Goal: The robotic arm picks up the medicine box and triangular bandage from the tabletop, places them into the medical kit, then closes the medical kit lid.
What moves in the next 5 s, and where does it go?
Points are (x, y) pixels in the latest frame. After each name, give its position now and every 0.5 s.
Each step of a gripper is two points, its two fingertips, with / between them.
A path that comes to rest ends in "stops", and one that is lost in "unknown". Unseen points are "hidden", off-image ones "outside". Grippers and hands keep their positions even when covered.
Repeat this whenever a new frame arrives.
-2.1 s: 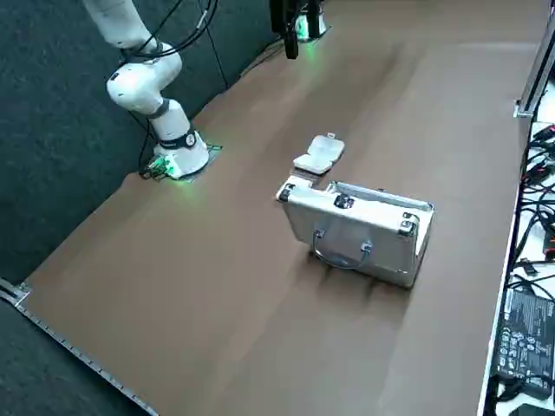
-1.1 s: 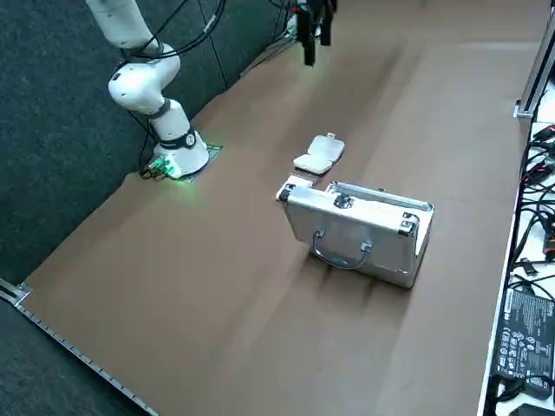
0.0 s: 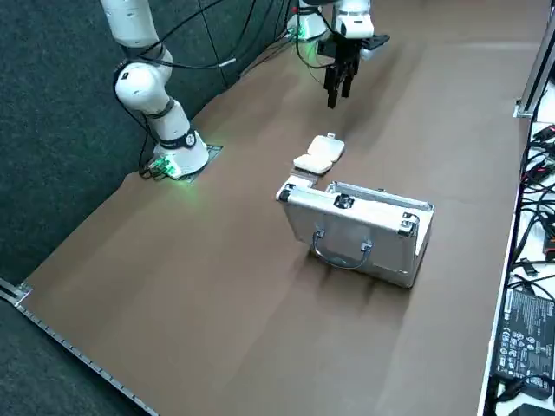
white hinged medicine box: (319, 154) (319, 154) (319, 154) (319, 154) (322, 145) (325, 133) (328, 122) (332, 134) (337, 150) (341, 167) (339, 176)
gripper: (332, 107)/(345, 97) (332, 122)/(343, 117) (331, 131)/(339, 128) (331, 136)/(338, 134) (333, 137)/(334, 136) (337, 125)/(337, 125) (335, 93)/(335, 93) (336, 92)/(336, 92) (339, 108)/(340, 108) (351, 132)/(351, 132) (350, 142)/(351, 142)

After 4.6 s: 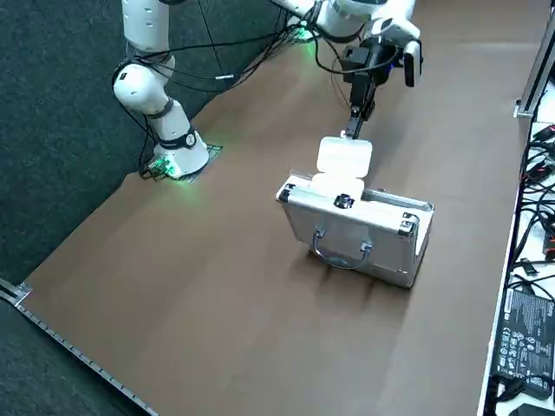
white hinged medicine box: (342, 170) (339, 177) (336, 184) (335, 194) (335, 204) (335, 213) hidden hidden hidden hidden hidden
gripper: (351, 135)/(352, 135) (350, 142)/(350, 143) (348, 147)/(348, 148) (348, 157)/(348, 158) (348, 170)/(348, 170) (348, 181)/(348, 182) (348, 187)/(348, 188) (346, 195)/(346, 196) (346, 194)/(347, 197) (348, 191)/(349, 195) (348, 184)/(352, 192)

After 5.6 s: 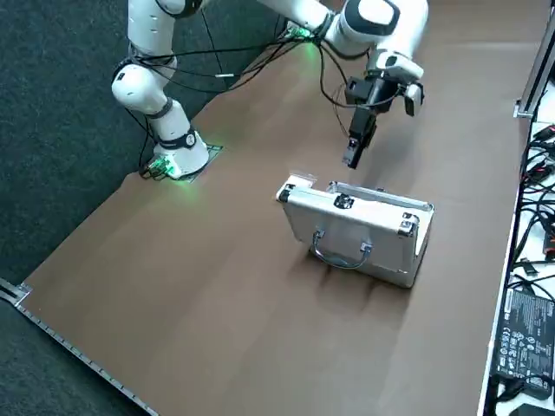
white triangular bandage packet: (296, 188) (296, 188) (296, 188) (296, 188) (296, 188) (296, 188) (296, 188) (299, 185) (304, 181) (313, 160) (327, 151)
gripper: (348, 162)/(352, 166) (332, 142)/(338, 141) (320, 154)/(324, 152) (314, 163)/(318, 162) (311, 172)/(315, 172) (310, 175)/(314, 175) (311, 177)/(314, 177) (312, 177)/(313, 177) (319, 166)/(319, 166) (323, 143)/(324, 143) (333, 110)/(333, 110)

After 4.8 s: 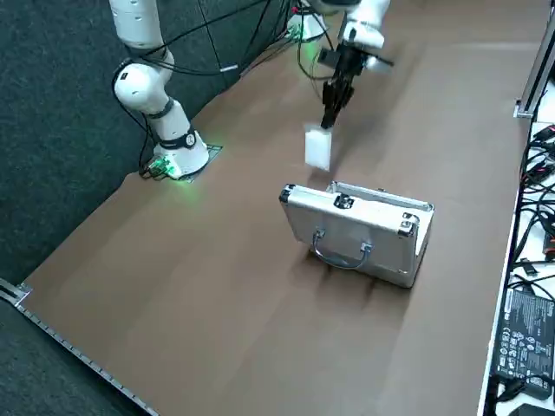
white triangular bandage packet: (318, 147) (336, 154) (353, 161) (368, 170) (372, 187) (376, 204) (379, 218) hidden hidden hidden hidden
gripper: (326, 130)/(326, 130) (336, 108)/(336, 108) (346, 118)/(346, 118) (375, 138)/(376, 138) (395, 167)/(395, 167) (390, 186)/(390, 186) (386, 192)/(387, 192) (383, 200)/(384, 200) (378, 209)/(379, 209) (377, 213)/(378, 213) (391, 208)/(392, 208)

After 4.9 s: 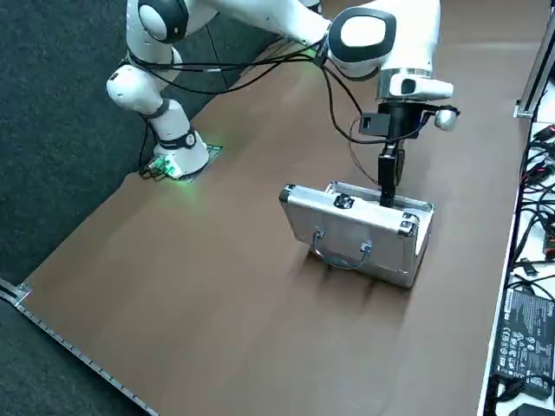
silver medical kit lid with handle: (349, 229) (349, 229) (349, 229) (349, 229) (349, 229) (349, 229) (349, 229) (353, 226) (361, 221) (368, 216) (370, 214)
gripper: (388, 209)/(388, 209) (400, 207)/(405, 204) (397, 196)/(411, 187) (381, 181)/(393, 170) (363, 165)/(374, 155) (342, 170)/(345, 169) (316, 214)/(316, 214) (328, 222)/(329, 221) (353, 197)/(353, 197) (365, 176)/(365, 176) (370, 141)/(373, 134)

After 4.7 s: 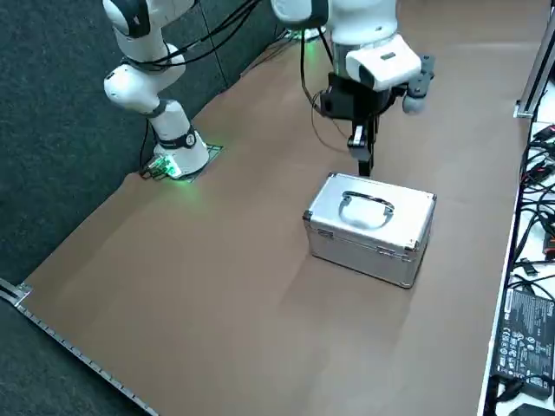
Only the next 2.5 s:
gripper: (366, 166)/(367, 165) (368, 127)/(374, 116) (361, 88)/(373, 66) (344, 48)/(356, 29) (309, 44)/(324, 25) (296, 43)/(314, 25)

